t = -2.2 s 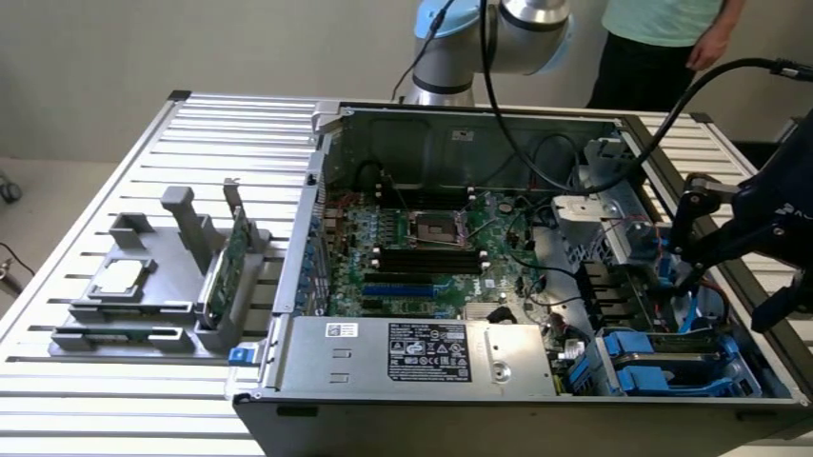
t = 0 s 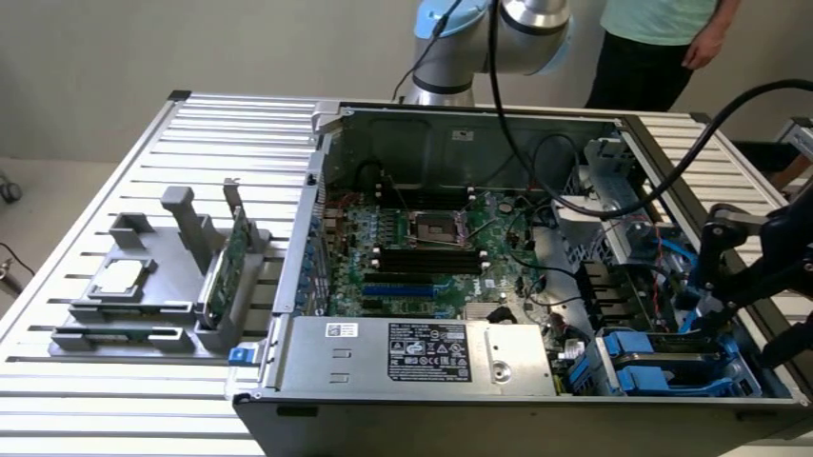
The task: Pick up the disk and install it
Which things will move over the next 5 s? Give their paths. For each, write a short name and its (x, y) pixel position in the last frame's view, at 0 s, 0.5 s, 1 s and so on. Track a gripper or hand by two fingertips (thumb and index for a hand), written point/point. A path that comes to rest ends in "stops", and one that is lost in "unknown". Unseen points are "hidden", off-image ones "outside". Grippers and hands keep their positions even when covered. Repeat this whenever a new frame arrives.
gripper: (757, 359)/(706, 332) (756, 360)/(711, 335) (750, 361)/(713, 338) (745, 365)/(710, 340) (742, 367)/(708, 341) (741, 367)/(708, 340) (739, 368)/(708, 339) (737, 368)/(707, 338) (731, 365)/(702, 336) (726, 361)/(698, 332) (720, 353)/(694, 324)

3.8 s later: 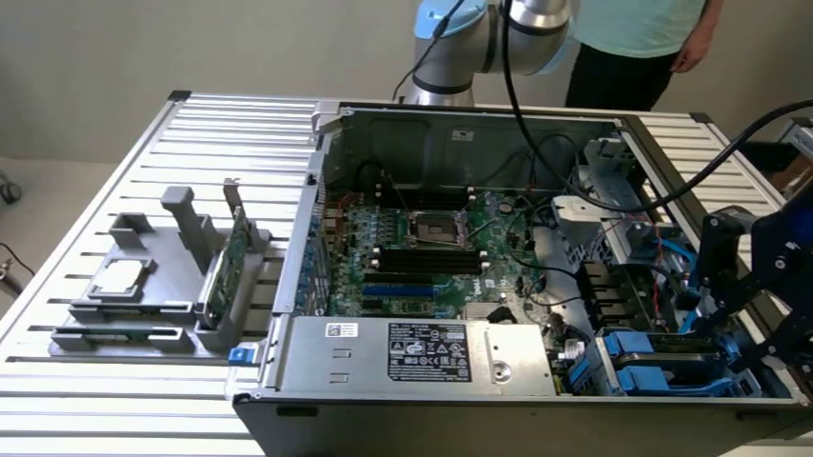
human hand: (672, 69)/(678, 74) (678, 67)/(683, 72) (684, 68)/(690, 72) stops
gripper: (733, 367)/(704, 337) (728, 363)/(700, 334) (722, 357)/(696, 328) (719, 349)/(694, 321) (720, 348)/(696, 319) (717, 350)/(694, 321) (716, 350)/(693, 321) (713, 350)/(692, 321) (712, 350)/(691, 321) (710, 348)/(690, 322) (706, 344)/(692, 326)

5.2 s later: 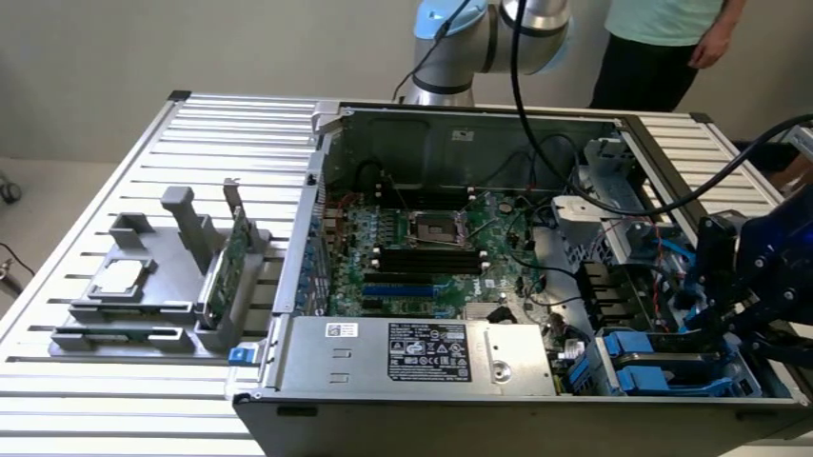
human hand: (689, 65)/(696, 69) (689, 66)/(695, 70) (683, 67)/(690, 72) (671, 68)/(678, 73) (658, 68)/(665, 74) (645, 68)/(653, 75) (647, 65)/(654, 71) (659, 60)/(664, 66) (671, 55)/(675, 60) outside outside
gripper: (703, 342)/(693, 328) (700, 337)/(695, 330) (702, 334)/(697, 326) (700, 333)/(695, 326) (691, 334)/(687, 327) (690, 335)/(686, 327) (690, 335)/(686, 328) (688, 335)/(684, 328) stops

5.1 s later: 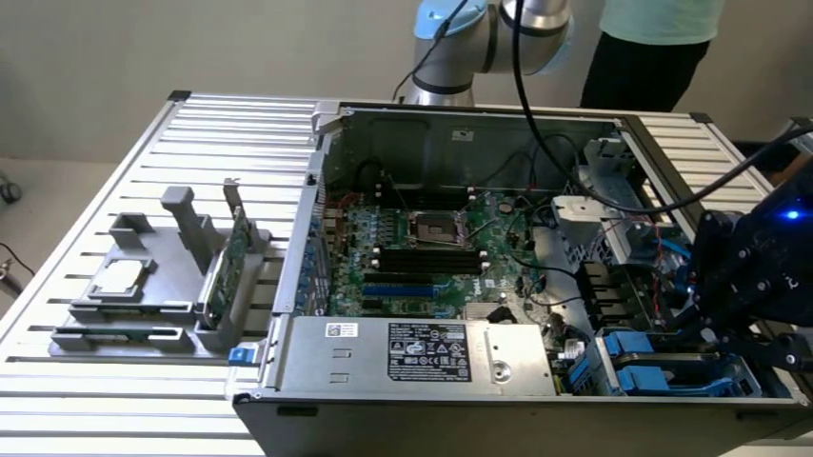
human hand: outside outside outside outside outside outside (649, 71)/(656, 77) (635, 82)/(643, 89) (611, 100)/(621, 109) (619, 98)/(623, 108) (632, 80)/(633, 89)

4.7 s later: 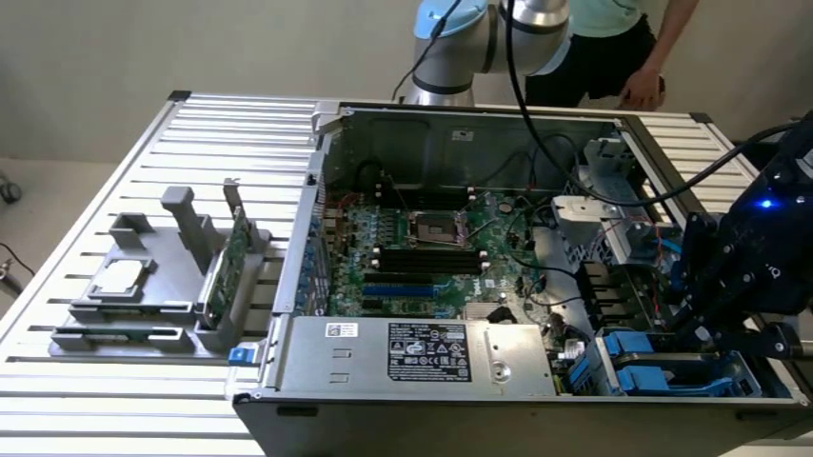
human hand: (622, 98)/(624, 108) (638, 68)/(640, 76) (652, 48)/(654, 56) (663, 45)/(666, 53) (675, 46)/(679, 53) (690, 62)/(696, 66) (687, 65)/(694, 69) (681, 65)/(687, 68) stops
gripper: (681, 342)/(678, 335) (681, 342)/(678, 335) (681, 343)/(677, 336) (680, 344)/(677, 337) (680, 345)/(677, 337) (683, 349)/(675, 333) (687, 346)/(679, 330) (693, 341)/(685, 325) (694, 341)/(686, 325) (697, 342)/(688, 326) (702, 343)/(693, 327)

